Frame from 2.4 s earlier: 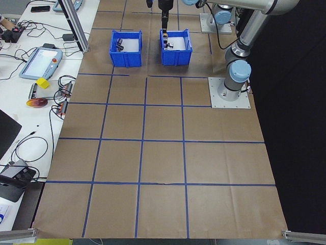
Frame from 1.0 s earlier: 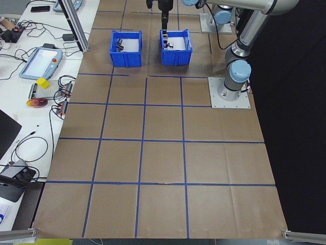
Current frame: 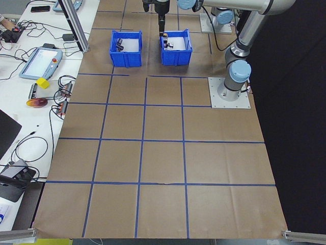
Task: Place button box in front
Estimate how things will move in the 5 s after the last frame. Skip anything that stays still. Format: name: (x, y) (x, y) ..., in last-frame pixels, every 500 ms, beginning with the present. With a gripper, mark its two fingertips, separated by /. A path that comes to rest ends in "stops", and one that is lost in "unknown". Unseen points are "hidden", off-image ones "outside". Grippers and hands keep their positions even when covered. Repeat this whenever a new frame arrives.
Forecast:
blue bin with dark parts: (126, 48) (126, 48) (126, 48) (126, 48) (126, 48) (125, 47) (124, 46) (123, 44) (121, 30) (118, 12) (121, 2)
blue bin with colored buttons: (176, 47) (176, 47) (176, 47) (176, 47) (176, 47) (176, 47) (176, 47) (176, 47) (174, 46) (172, 44) (162, 46)
left gripper: outside outside (135, 24)/(150, 23) (134, 31)/(148, 30) (131, 40)/(145, 39) (131, 42)/(142, 41) (133, 40)/(141, 40) (135, 39)/(139, 39) outside outside outside
right gripper: (161, 36)/(162, 30) (167, 35)/(174, 33) (173, 34)/(185, 37) (177, 36)/(192, 39) (181, 39)/(195, 40) (183, 41)/(196, 42) (183, 43)/(195, 43) (183, 45)/(194, 44) (183, 43)/(191, 43) (183, 40)/(188, 40) (175, 43)/(178, 43)

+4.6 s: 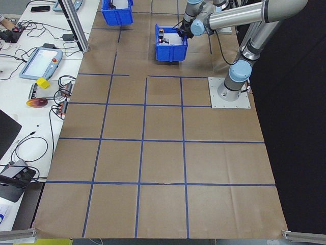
blue bin with dark parts: (118, 8) (123, 1) (132, 1) (141, 1) (147, 2) (149, 2) (151, 3) (152, 4) (156, 8) (160, 12) (164, 20)
blue bin with colored buttons: (171, 43) (159, 46) (144, 45) (129, 45) (123, 45) (124, 45) stops
left gripper: outside outside outside outside outside outside outside outside outside (170, 5)/(173, 5) (175, 13)/(178, 13)
right gripper: (183, 40)/(187, 40) (172, 43)/(175, 43) (157, 43)/(160, 43) (142, 43)/(145, 43) (136, 43)/(139, 43) (137, 42)/(140, 42) (137, 42)/(141, 43) (136, 42)/(144, 43) (140, 35)/(151, 38) (145, 29)/(158, 35) (154, 32)/(162, 33)

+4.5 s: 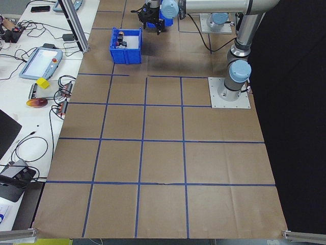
blue bin with dark parts: (159, 12) (164, 20) (168, 28) (172, 33) (176, 38) stops
left gripper: (170, 5)/(173, 5) (175, 13)/(178, 13) (179, 21)/(182, 21) (183, 26)/(186, 26) (187, 31)/(190, 31) (185, 32)/(190, 32) (183, 32)/(191, 33) (182, 33)/(191, 34) outside outside outside
right gripper: (144, 29)/(158, 35) (153, 32)/(161, 33) (162, 35)/(165, 31) (167, 39)/(168, 33) (169, 43)/(171, 37) stops

